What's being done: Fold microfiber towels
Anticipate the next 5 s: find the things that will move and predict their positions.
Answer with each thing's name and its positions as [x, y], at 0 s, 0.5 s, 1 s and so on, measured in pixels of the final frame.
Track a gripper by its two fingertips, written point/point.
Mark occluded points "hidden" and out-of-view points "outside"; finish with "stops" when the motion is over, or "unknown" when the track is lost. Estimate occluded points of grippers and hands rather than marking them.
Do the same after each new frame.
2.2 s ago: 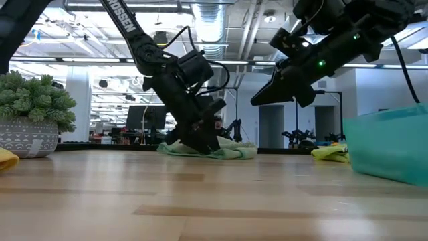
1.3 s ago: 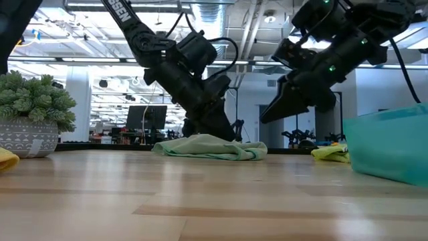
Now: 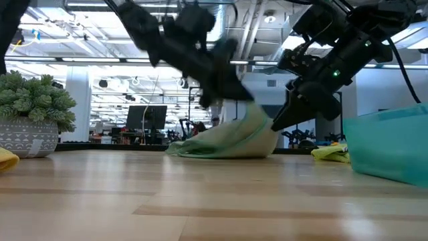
light green microfiber towel: [231, 137] [237, 107] [220, 84] [233, 102] [227, 145] [217, 147] [220, 149] [213, 149] [209, 154] stops
teal plastic bin: [395, 145] [395, 145] [395, 145] [395, 145] [395, 145] [395, 145] [395, 145] [398, 145] [414, 145] stops
robot's left gripper: [253, 101]/[253, 101] [239, 3]/[239, 3] outside outside [145, 131]/[145, 131] [152, 138]/[152, 138] [155, 134]/[155, 134] [118, 133]/[118, 133] [108, 129]/[108, 129] [110, 129]/[110, 129] [114, 130]/[114, 130]
robot's right gripper: [272, 129]/[271, 126] [286, 124]/[288, 121] [291, 90]/[294, 88] [297, 93]/[299, 91] [292, 94]/[292, 94] [226, 115]/[225, 114] [212, 143]/[205, 141] [300, 149]/[293, 151] [350, 95]/[335, 104] [244, 116]/[245, 117] [231, 141]/[236, 141]

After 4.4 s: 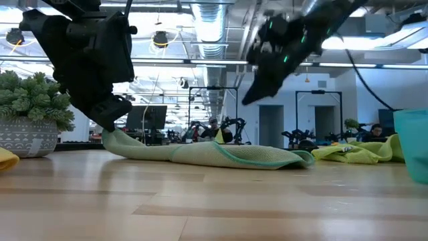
light green microfiber towel: [209, 154] [209, 154] [209, 154] [209, 154] [211, 149] [217, 155] [217, 155] [226, 124] [225, 116] [214, 127] [204, 139]
robot's left gripper: [109, 129]/[109, 129] [114, 130]/[114, 130] [115, 131]/[115, 131] [116, 133]/[116, 133] [104, 140]/[104, 140] [105, 141]/[105, 141] [106, 141]/[106, 141] [132, 103]/[132, 103] [132, 41]/[132, 41] [115, 74]/[115, 74] [118, 73]/[118, 73]
robot's right gripper: [243, 102]/[243, 103] [232, 140]/[236, 141] [236, 148]/[239, 149] [245, 153]/[245, 153] [280, 148]/[279, 148] [256, 126]/[254, 129] [249, 152]/[243, 156] [261, 103]/[260, 103] [288, 69]/[286, 71] [312, 124]/[296, 122] [298, 146]/[289, 144]

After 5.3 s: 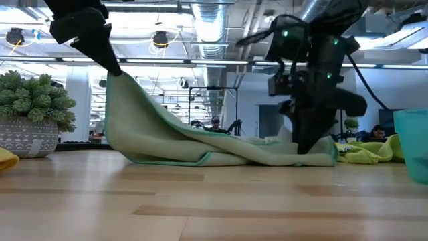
light green microfiber towel: [206, 139] [224, 124] [257, 70] [244, 74] [207, 100] [211, 84] [209, 111] [207, 135] [205, 143] stops
robot's left gripper: [118, 73]/[118, 73] [118, 48]/[118, 48] outside outside outside outside [123, 34]/[123, 34] [121, 96]/[121, 96] [107, 110]/[107, 110] [94, 112]/[94, 112] [86, 120]/[86, 120]
robot's right gripper: [302, 155]/[296, 153] [324, 93]/[320, 94] outside outside [309, 41]/[308, 42] outside [303, 80]/[303, 80] [290, 117]/[290, 116] [297, 124]/[297, 123] [305, 126]/[305, 126] [310, 127]/[309, 126]

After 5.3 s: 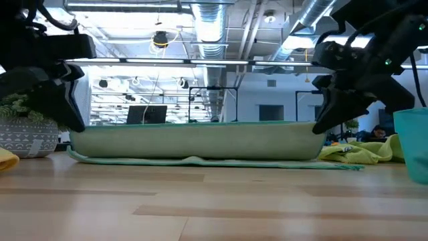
light green microfiber towel: [202, 147] [205, 150] [208, 154] [210, 155] [213, 156] [214, 156] [214, 156] [215, 156] [214, 156] [217, 157] [219, 157]
teal plastic bin: [416, 145] [416, 145] [416, 143] [419, 133] [421, 122] [421, 128] [420, 145] stops
robot's left gripper: [80, 130]/[80, 130] [75, 140]/[75, 140] [84, 136]/[82, 138] [88, 134]/[83, 137] [87, 127]/[77, 131] [109, 123]/[108, 126] [129, 126]/[134, 127] [138, 134]/[141, 135] [140, 144]/[140, 144] [150, 127]/[150, 127] [146, 159]/[146, 159]
robot's right gripper: [315, 132]/[314, 131] [322, 154]/[321, 153] [319, 152]/[318, 151] [327, 146]/[326, 146] [359, 157]/[342, 153] [323, 131]/[314, 131] [290, 153]/[290, 153] [284, 142]/[284, 142] [282, 160]/[283, 160] [283, 153]/[284, 153] [284, 153]/[285, 153]

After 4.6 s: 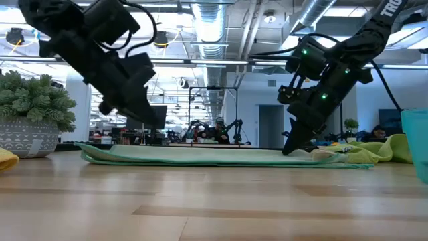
light green microfiber towel: [218, 157] [219, 157] [216, 157] [217, 157] [218, 156] [212, 156] [214, 156] [226, 157] [239, 159] [248, 160] [251, 161]
robot's left gripper: [156, 125]/[156, 125] [146, 158]/[146, 158] [147, 147]/[147, 147] [141, 158]/[141, 158] [153, 152]/[153, 152] [169, 137]/[169, 137] [186, 153]/[186, 153] [194, 136]/[194, 136] [192, 156]/[192, 156] [200, 139]/[200, 139] [197, 149]/[197, 149]
robot's right gripper: [283, 153]/[283, 153] [286, 154]/[286, 154] [279, 148]/[280, 147] [276, 156]/[276, 156] [284, 151]/[284, 151] [292, 162]/[292, 162] [286, 151]/[286, 151] [302, 157]/[300, 157] [297, 159]/[296, 159] [277, 142]/[276, 143] [284, 171]/[283, 170]

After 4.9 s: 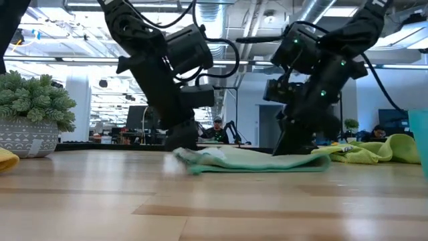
light green microfiber towel: [251, 161] [252, 162] [254, 164] [257, 164] [261, 164] [262, 164] [263, 164] [264, 164] [263, 164] [266, 164] [275, 155]
robot's left gripper: [195, 152]/[195, 152] [204, 139]/[204, 139] [217, 148]/[217, 148] [190, 176]/[190, 176] [225, 141]/[225, 141] [209, 158]/[209, 158] [224, 144]/[224, 144] [224, 130]/[224, 130] [218, 138]/[218, 138] [219, 131]/[219, 131] [220, 167]/[220, 167]
robot's right gripper: [278, 166]/[278, 166] [276, 134]/[276, 134] [274, 168]/[273, 168] [280, 164]/[279, 164] [280, 165]/[279, 164] [280, 165]/[279, 164] [278, 157]/[277, 156] [285, 128]/[271, 125] [279, 183]/[257, 172] [255, 182]/[254, 182] [306, 154]/[304, 154]

